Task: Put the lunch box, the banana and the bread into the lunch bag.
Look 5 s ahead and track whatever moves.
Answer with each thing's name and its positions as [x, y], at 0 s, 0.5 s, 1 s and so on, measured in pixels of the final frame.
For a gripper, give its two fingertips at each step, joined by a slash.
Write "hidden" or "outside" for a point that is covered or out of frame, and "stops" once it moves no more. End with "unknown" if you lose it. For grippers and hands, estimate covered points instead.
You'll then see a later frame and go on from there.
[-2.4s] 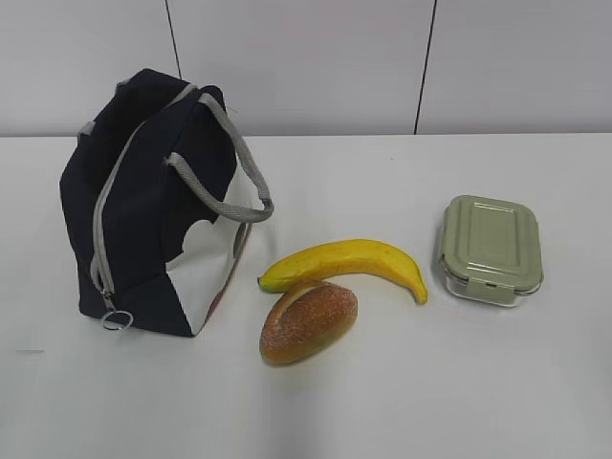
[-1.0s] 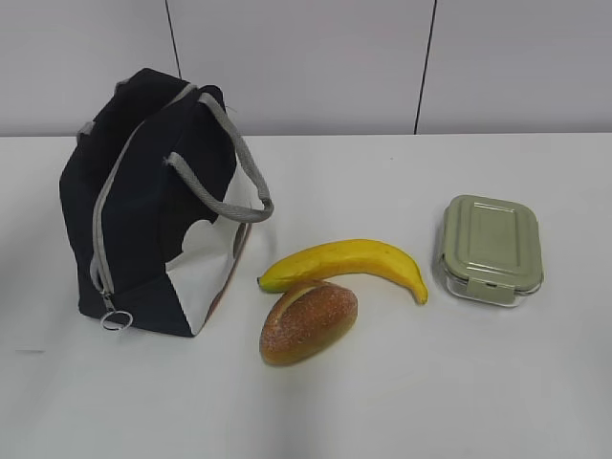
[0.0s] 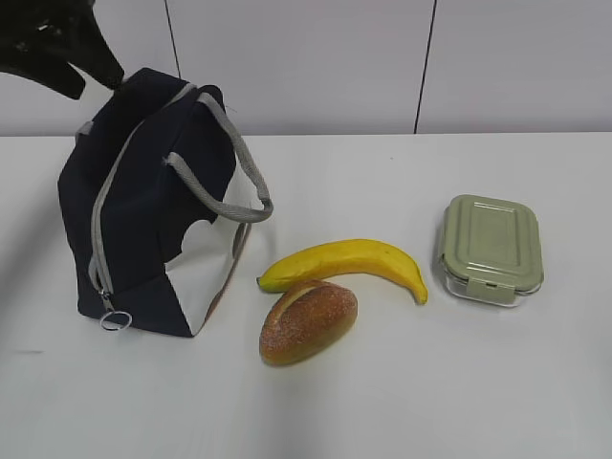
navy lunch bag: [155, 205] [155, 205] [154, 205] [157, 204] [160, 203] [168, 202] [178, 200] [185, 199] stops
robot's left gripper: [107, 99]/[142, 89] [118, 114]/[146, 108] [129, 127]/[145, 123] [137, 125]/[137, 125] [139, 124]/[139, 124] [167, 122]/[167, 122] [187, 113]/[187, 113] [186, 108]/[186, 108] [187, 108]/[187, 108] stops
robot's right gripper: outside outside outside outside outside outside outside outside outside [580, 278]/outside [585, 251]/outside

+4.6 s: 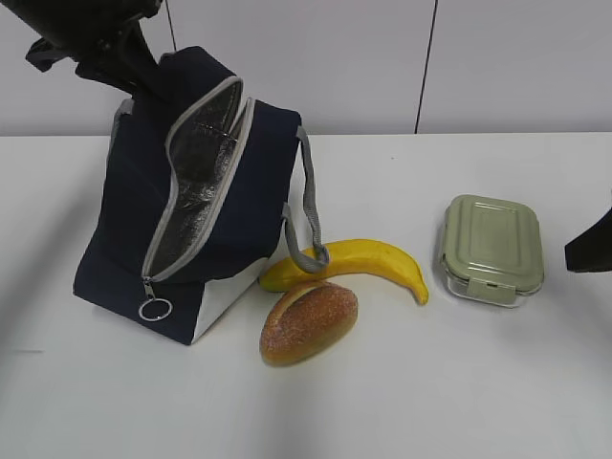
robot's right gripper: [575, 268]/outside [579, 250]/[610, 274] [562, 237]/[596, 262] [555, 239]/[588, 259] [534, 233]/[562, 254] [523, 242]/[549, 264] [505, 251]/[526, 275] [504, 249]/[521, 269] [504, 249]/[519, 268] stops

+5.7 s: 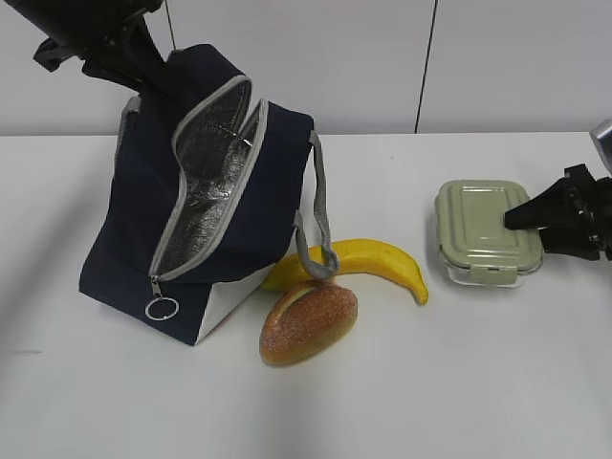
navy lunch bag: [197, 196] [197, 196] [198, 194] [198, 194] [198, 190] [200, 185] [210, 179] [189, 177] [187, 179] [187, 183] [184, 186]
green-lidded lunch box: [489, 232] [507, 174] [434, 127] [324, 90] [280, 100] [266, 135] [230, 159] [205, 199] [203, 208] [201, 215] [196, 218]
robot's left gripper: [198, 102]/[198, 102] [198, 102]/[198, 102] [199, 100]/[199, 100] [201, 99]/[201, 99] [205, 97]/[205, 97] [213, 87]/[213, 87] [215, 82]/[215, 82] [215, 78]/[215, 78] [217, 77]/[217, 77] [186, 80]/[186, 80] [160, 99]/[160, 99]
robot's right gripper: [507, 225]/[521, 244] [527, 169]/[542, 191] [469, 116]/[485, 142] [337, 60]/[358, 93] [284, 107]/[311, 132] [280, 130]/[309, 148] [216, 148]/[248, 162] [200, 184]/[232, 194] [194, 180]/[234, 193] [237, 149]/[277, 151] [325, 111]/[364, 95]

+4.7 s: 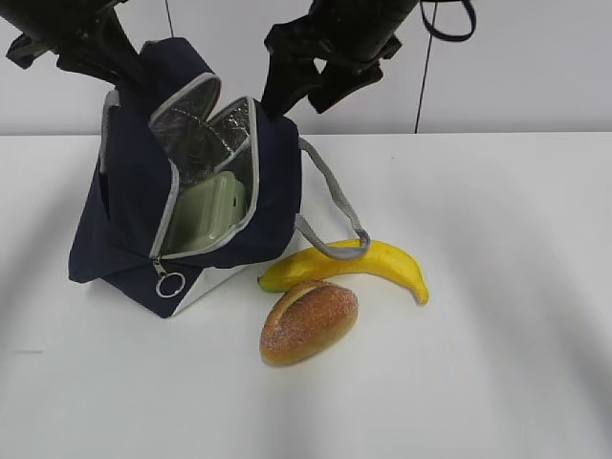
green-lidded lunch box: [201, 218] [193, 217] [188, 217] [188, 217] [188, 217] [202, 219] [204, 220] stops
yellow banana: [344, 264] [344, 264] [344, 264] [344, 264] [344, 264] [344, 264] [344, 264] [345, 264] [347, 263] [370, 262] [436, 240]
robot's left gripper: [169, 93]/[169, 93] [149, 104]/[149, 104] [143, 106]/[143, 106] [142, 107]/[142, 107] [143, 107]/[143, 107] [158, 100]/[158, 100] [161, 99]/[161, 99] [164, 97]/[164, 97] stops
robot's right gripper: [277, 117]/[316, 110] [365, 153]/[401, 130] [410, 241]/[433, 207] [402, 253]/[422, 223] [385, 280]/[403, 251] [377, 276]/[396, 248] [381, 276]/[398, 246] [380, 275]/[396, 245] [382, 278]/[393, 253] [401, 278]/[410, 256] [473, 256]/[483, 235]

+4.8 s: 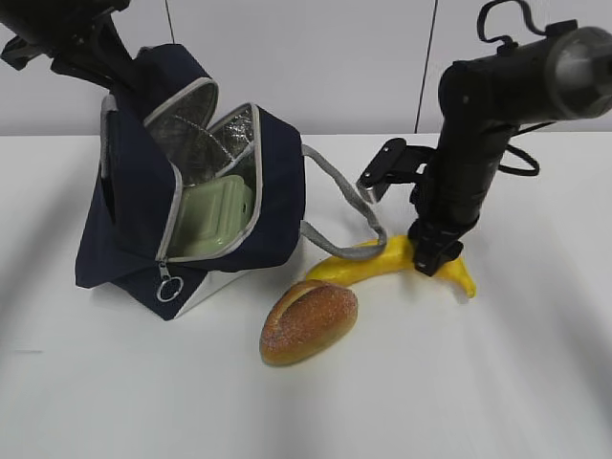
yellow banana: [392, 260] [481, 217] [518, 162] [484, 146] [411, 139] [351, 136] [294, 150] [240, 178] [210, 196] stops
robot's left gripper: [164, 97]/[164, 97] [168, 95]/[168, 95] [168, 95]/[168, 95] [172, 92]/[172, 92] [177, 89]/[177, 89] stops
robot's right gripper: [425, 272]/[434, 251] [525, 228]/[538, 207] [579, 176]/[598, 153] [540, 172]/[559, 149] [458, 145]/[474, 119] [396, 154]/[411, 130] [336, 159]/[353, 136] [267, 173]/[285, 149] [233, 179]/[270, 140] [262, 153]/[299, 115] [317, 199]/[359, 162]

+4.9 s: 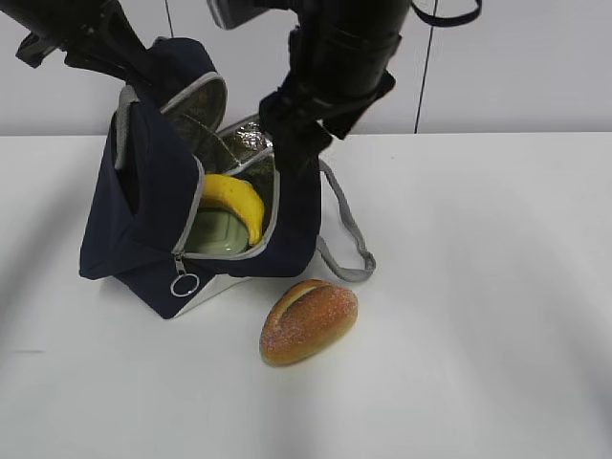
brown bread roll: [308, 322] [308, 322] [307, 322] [306, 322] [304, 322] [307, 317] [318, 241] [247, 168] [226, 186] hidden hidden
robot's right gripper: [291, 171]/[330, 134] [324, 269]/[385, 253] [317, 295]/[379, 319] [296, 304]/[346, 339] [301, 304]/[337, 333] [309, 305]/[334, 317] [322, 231]/[352, 238] [242, 145]/[271, 146] [189, 152]/[245, 145] [230, 137]/[282, 129] [311, 135]/[356, 135]

